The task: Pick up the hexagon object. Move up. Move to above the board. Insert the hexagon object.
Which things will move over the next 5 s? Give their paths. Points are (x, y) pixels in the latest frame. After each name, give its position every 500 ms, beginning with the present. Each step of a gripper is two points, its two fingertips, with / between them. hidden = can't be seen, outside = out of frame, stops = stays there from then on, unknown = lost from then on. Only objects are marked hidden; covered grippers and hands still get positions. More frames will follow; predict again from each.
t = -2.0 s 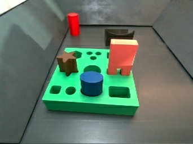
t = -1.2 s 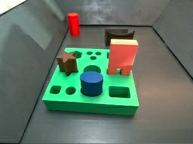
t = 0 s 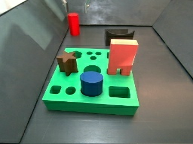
red hexagonal prism: (74, 24) (74, 24) (75, 24) (75, 24) (75, 23) (74, 21) (73, 13) (72, 5) (71, 0) hidden hidden
gripper: (86, 13)/(69, 12) (84, 20)/(69, 19) (84, 22)/(69, 21) (80, 21)/(73, 21) (78, 21)/(72, 21) (78, 17)/(71, 17) (78, 9)/(70, 9) outside outside outside outside

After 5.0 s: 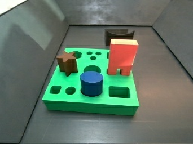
red hexagonal prism: hidden hidden hidden (90, 0) (89, 1) (86, 8) (82, 17) (81, 24) (78, 30) (76, 35) (74, 38)
gripper: outside outside outside outside outside outside (90, 11)/(75, 9) (89, 21)/(77, 19) (85, 27)/(73, 26) (83, 32)/(72, 31) (82, 34)/(70, 33)

